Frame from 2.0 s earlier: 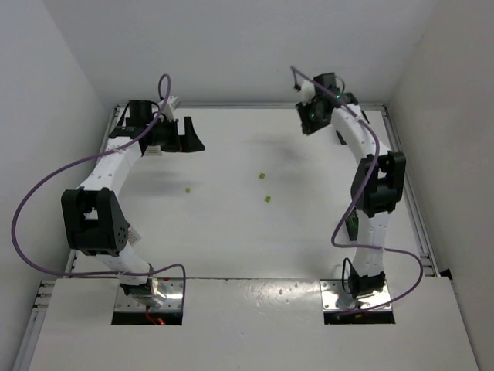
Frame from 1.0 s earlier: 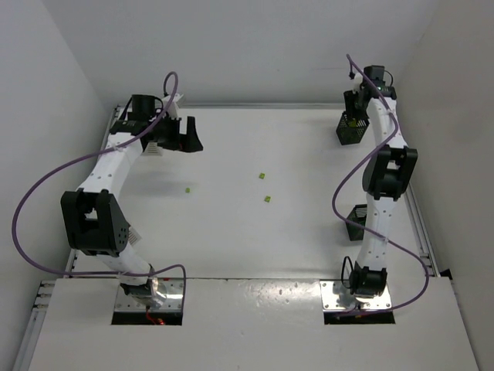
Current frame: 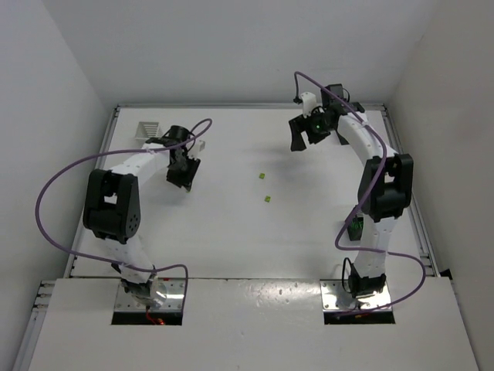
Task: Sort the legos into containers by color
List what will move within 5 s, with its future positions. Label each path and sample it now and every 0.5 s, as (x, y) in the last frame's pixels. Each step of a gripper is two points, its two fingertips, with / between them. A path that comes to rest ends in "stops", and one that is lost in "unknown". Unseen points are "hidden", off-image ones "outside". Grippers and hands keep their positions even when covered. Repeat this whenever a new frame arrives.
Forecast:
robot's left gripper: (182, 186)/(190, 189) (186, 191)/(193, 194) (186, 192)/(193, 194) (186, 189)/(192, 190) (196, 190)/(198, 190) (233, 175)/(234, 175) (235, 175)/(235, 175) (235, 175)/(235, 174) (235, 174)/(235, 173) (218, 163)/(224, 159) (209, 130)/(228, 137)
robot's right gripper: (292, 149)/(308, 140) (288, 150)/(304, 141) (289, 151)/(304, 142) (287, 152)/(303, 142) (283, 165)/(295, 154) (257, 180)/(261, 165) (240, 185)/(242, 168) (232, 183)/(232, 170) (231, 175)/(231, 173) (249, 169)/(249, 166) (329, 116)/(331, 115)

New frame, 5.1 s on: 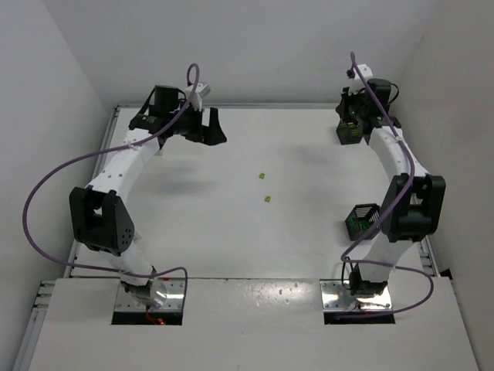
robot's left gripper: (206, 132)/(225, 138) (197, 136)/(217, 141) (196, 136)/(217, 142) (198, 137)/(218, 144) (196, 141)/(217, 147) (187, 146)/(208, 151) (184, 144)/(205, 148) (185, 144)/(205, 147) (178, 161)/(199, 162) (185, 156)/(208, 159) (188, 148)/(210, 150)
robot's right gripper: (338, 109)/(340, 109) (351, 115)/(353, 115) (351, 113)/(361, 114) (287, 173)/(290, 164) (264, 202)/(263, 187) (263, 202)/(264, 190) (266, 203)/(267, 194) (264, 200)/(264, 197) (263, 170)/(265, 167) (322, 120)/(324, 119) (349, 115)/(352, 115)

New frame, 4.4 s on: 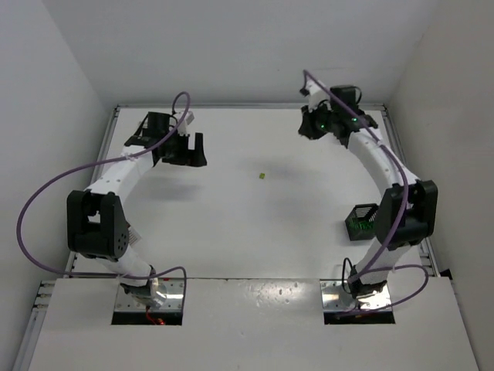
robot's left gripper: (184, 160)/(206, 163) (189, 148)/(210, 150) (188, 147)/(210, 149) (190, 146)/(211, 148) (190, 146)/(211, 149) (186, 145)/(208, 148) (184, 147)/(205, 149) (184, 148)/(205, 150) (185, 145)/(206, 146) (196, 148)/(216, 152) (195, 145)/(216, 150)
robot's right gripper: (301, 131)/(303, 130) (345, 116)/(348, 116) (354, 117)/(359, 117) (323, 134)/(328, 131) (260, 175)/(262, 167) (260, 181)/(262, 171) (259, 179)/(260, 174) (260, 178)/(261, 176) (277, 155)/(278, 153) (350, 109)/(352, 108) (354, 123)/(356, 122)

